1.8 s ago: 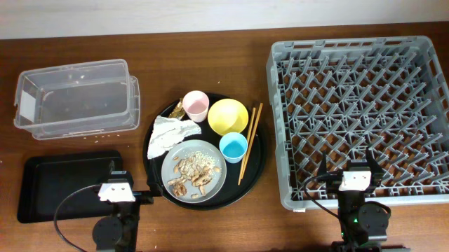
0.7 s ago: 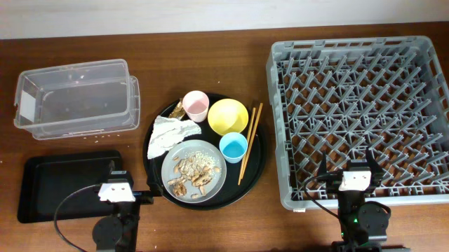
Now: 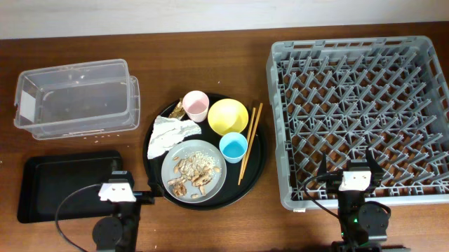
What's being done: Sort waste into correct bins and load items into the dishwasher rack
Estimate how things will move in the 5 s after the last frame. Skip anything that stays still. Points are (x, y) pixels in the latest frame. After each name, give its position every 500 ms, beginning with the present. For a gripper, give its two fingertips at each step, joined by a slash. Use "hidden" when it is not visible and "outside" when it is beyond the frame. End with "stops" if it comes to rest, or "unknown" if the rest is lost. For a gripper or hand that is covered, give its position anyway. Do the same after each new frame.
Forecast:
crumpled white napkin: (169, 134) (169, 134) (169, 134) (169, 134) (169, 137) (168, 143) (168, 148) (168, 148) (167, 136) (108, 96) (99, 87)
robot's left gripper: (114, 161)/(152, 160) (166, 162)/(191, 190) (141, 138)/(176, 136) (159, 134)/(172, 130) (170, 142)/(178, 134) (168, 145)/(168, 145) (158, 148)/(171, 135) (163, 147)/(173, 136) (166, 145)/(166, 145) (125, 99)/(125, 99) (77, 81)/(84, 75)

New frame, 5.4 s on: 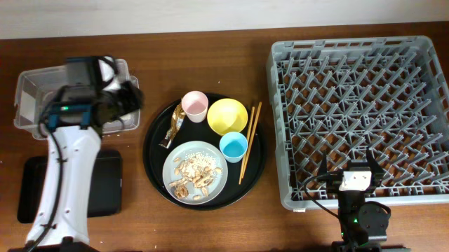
crumpled white napkin: (109, 90) hidden (111, 99) hidden (111, 99) stops
gold and brown wrapper: (173, 124) (171, 116) (168, 107) hidden hidden (91, 109) stops
grey plate: (195, 172) (195, 172) (195, 172) (195, 172) (195, 172) (195, 172) (195, 173) (194, 173) (189, 174) (165, 165) (122, 158)
rice and peanut shell scraps: (196, 176) (196, 176) (196, 176) (196, 176) (196, 176) (196, 176) (196, 176) (194, 176) (189, 176) hidden (106, 167)
pink cup: (195, 106) (195, 106) (195, 106) (195, 106) (195, 106) (195, 106) (194, 107) (191, 108) (187, 111) stops
robot's left gripper: (130, 97)/(140, 92) (164, 132)/(175, 130) (167, 122)/(167, 122) (70, 98)/(83, 76) (141, 107)/(157, 98) (211, 196)/(227, 200) (213, 185)/(226, 189) (218, 185)/(224, 187) (217, 187)/(217, 187) (201, 167)/(201, 167) (152, 147)/(152, 147)

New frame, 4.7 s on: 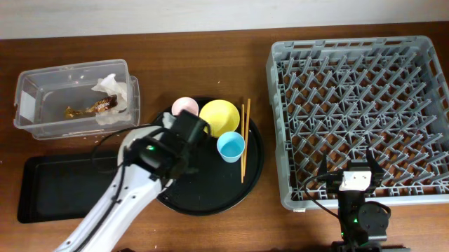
grey plate: (150, 159) (102, 158) (78, 169) (74, 162) (101, 165) (129, 167) (158, 173) (167, 181) (165, 184) stops
rice and peanut shell scraps: hidden (106, 167) (82, 190) stops
robot's left gripper: (181, 157)/(181, 157) (132, 139)/(132, 139) (83, 141)/(83, 141) (65, 143)/(65, 143) (51, 150)/(51, 150) (80, 150)/(80, 150) (180, 182)/(180, 182) (197, 181)/(199, 182) (173, 157)/(191, 156) (64, 192)/(96, 159) (64, 192)/(96, 159)

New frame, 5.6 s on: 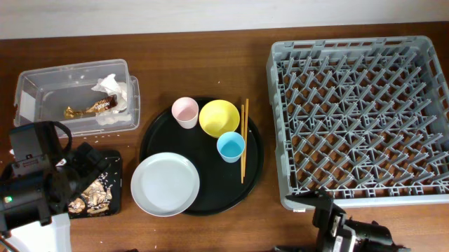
grey plate: (165, 184) (165, 184) (165, 184) (165, 184) (165, 184) (165, 185) (167, 187) (188, 166) (239, 111) (288, 74) (309, 63)
robot's right gripper: (277, 244)/(288, 197) (282, 188)/(280, 146) (207, 161)/(224, 151) (167, 186)/(199, 171) (182, 183)/(204, 178) (191, 184)/(206, 183) (195, 186)/(206, 185) (199, 184)/(199, 184) (255, 124)/(255, 124) (336, 82)/(336, 82) (331, 75)/(333, 75)

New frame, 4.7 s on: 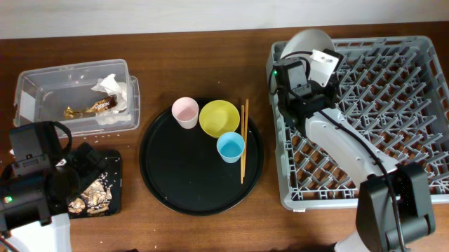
grey plate: (308, 60) (309, 63) hidden (292, 67) stops
blue cup: (231, 147) (231, 147) (231, 147) (231, 147) (231, 147) (250, 133) (313, 118) (323, 123) (328, 131) (343, 146) (343, 146)
robot's right gripper: (333, 76)/(333, 76) (295, 75)/(318, 79) (245, 86)/(284, 80) (208, 145)/(228, 139) (217, 150)/(223, 149) (242, 112)/(242, 112) (316, 111)/(316, 111) (329, 116)/(329, 116) (334, 124)/(336, 129) (360, 135)/(365, 141) (207, 143)/(235, 134)

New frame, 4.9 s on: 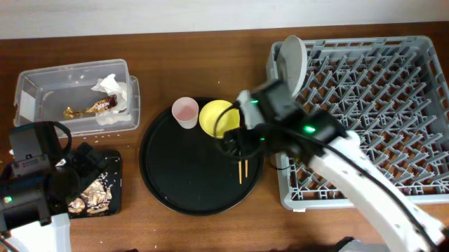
pink cup: (185, 112) (185, 112) hidden hidden (258, 80) (299, 103) (291, 125) (288, 128) (292, 132) (294, 137) (297, 143)
robot's right gripper: (225, 146)/(251, 137) (166, 107)/(183, 99) (170, 122)/(179, 116) (170, 119)/(171, 118) (230, 66)/(230, 66) (299, 96)/(299, 96) (293, 121)/(293, 121) (297, 125)/(297, 125) (301, 130)/(301, 132) (323, 150)/(334, 156) (309, 135)/(314, 136)

